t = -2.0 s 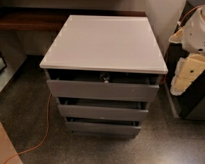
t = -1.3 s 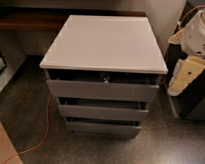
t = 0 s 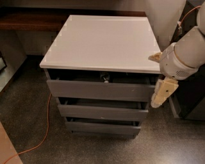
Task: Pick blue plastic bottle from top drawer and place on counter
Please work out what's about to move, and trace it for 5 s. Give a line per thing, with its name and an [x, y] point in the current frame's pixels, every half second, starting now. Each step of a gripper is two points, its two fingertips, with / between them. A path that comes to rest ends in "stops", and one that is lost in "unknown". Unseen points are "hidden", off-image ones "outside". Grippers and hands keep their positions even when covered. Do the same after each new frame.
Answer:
clear plastic bottle with blue label: [104, 71] [104, 71] [104, 71] [104, 71] [104, 71] [104, 71] [104, 71] [104, 71] [104, 72] [103, 76] [103, 77]
gray wooden drawer: [104, 77] [104, 77] [104, 77] [104, 77] [104, 77] [104, 77] [104, 77] [104, 77] [104, 78] [103, 82] [103, 84]
green soda can: [129, 69] [129, 69] [129, 69] [129, 69] [129, 69] [129, 69] [129, 69] [129, 69] [129, 69] [130, 73] [130, 74]
robot gripper with yellow fingers: [154, 106]/[149, 58] [149, 110]/[144, 66] [143, 112]/[141, 70] [142, 113]/[139, 72] [136, 115]/[132, 76] [132, 112]/[127, 76] [129, 109]/[124, 76] [126, 107]/[122, 79] [121, 99]/[120, 82] [121, 97]/[121, 88] [121, 100]/[121, 90]

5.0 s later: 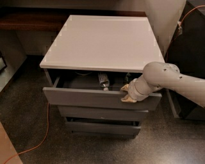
clear plastic bottle with blue label: [103, 77] [103, 79] [103, 81] [103, 85] [103, 87] [103, 87] [102, 88] [102, 91] stops
gray wooden drawer: [103, 84] [103, 86] [103, 88] [102, 92] [102, 94] [103, 94] [102, 96] [102, 98] stops
white paper bowl: [84, 68] [83, 69] [83, 71] [83, 74] [82, 75] [83, 76] [82, 77] [81, 79] stops
green soda can: [130, 74] [130, 76] [131, 78] [131, 80] [131, 82] [132, 82] [132, 83] [132, 85] [132, 85] hidden hidden
robot gripper with yellow fingers: [121, 100]/[121, 90] [122, 103]/[121, 92] [122, 106]/[121, 95] [122, 111]/[121, 100] [122, 113]/[122, 102] [123, 114]/[122, 102] [123, 116]/[122, 104] [123, 117]/[123, 108] [124, 120]/[122, 97] [124, 119]/[121, 81] [122, 111]/[119, 77]

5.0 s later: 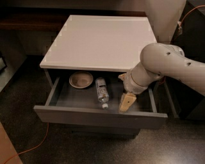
clear plastic bottle with blue label: [102, 92] [102, 92] [102, 92] [102, 92] [102, 93] [102, 95] [102, 95] [101, 100] [101, 104] [101, 106] [101, 106]
gray wooden drawer: [102, 99] [102, 99] [102, 99] [102, 99] [102, 101] [102, 102] [102, 103] [101, 108] [101, 112] [101, 113] [101, 114]
white paper bowl: [81, 80] [81, 80] [81, 80] [81, 80] [81, 81] [81, 82] [80, 83] [79, 87] [78, 90] [78, 91] [78, 92]
robot gripper with yellow fingers: [122, 111]/[119, 77] [119, 103]/[117, 87] [118, 99]/[117, 97] [117, 103]/[116, 101] [116, 108]/[116, 106] [116, 113]/[115, 111] [116, 115]/[115, 113] [116, 122]/[116, 119] [116, 127]/[115, 125] [115, 129]/[115, 127] [113, 130]/[112, 127]

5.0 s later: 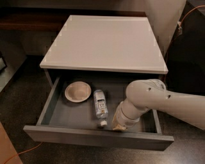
robot gripper with yellow fingers: [113, 130]/[112, 127] [106, 129]/[106, 126] [99, 126]/[99, 124] [98, 123]/[97, 116] [98, 125]/[98, 106] [96, 132]/[100, 92] [92, 128]/[98, 86] [88, 119]/[108, 91] [86, 114]/[114, 93] [85, 112]/[115, 96] [86, 113]/[115, 98]

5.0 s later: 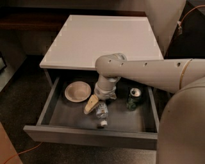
clear plastic bottle with blue label: [101, 106] [101, 106] [101, 106] [99, 104] [94, 103] [89, 102] [83, 99] [86, 88] [92, 78] [96, 71] [96, 70]
robot gripper with yellow fingers: [86, 113]/[115, 98] [88, 114]/[114, 102] [93, 115]/[112, 105] [96, 114]/[108, 106] [93, 114]/[103, 106] [89, 113]/[98, 105] [85, 111]/[93, 102] [88, 100]/[96, 92] [94, 89]/[102, 81] [96, 81]/[105, 73] [96, 80]/[105, 73]

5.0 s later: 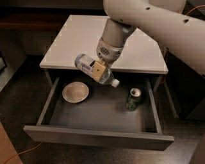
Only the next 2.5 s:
clear plastic bottle with blue label: [96, 70] [98, 61] [99, 54] [100, 53] [100, 52] [101, 51]
robot gripper with yellow fingers: [96, 80]/[105, 73] [98, 71]/[107, 64] [99, 64]/[109, 57] [99, 63]/[110, 56] [100, 61]/[110, 54] [100, 60]/[110, 53]

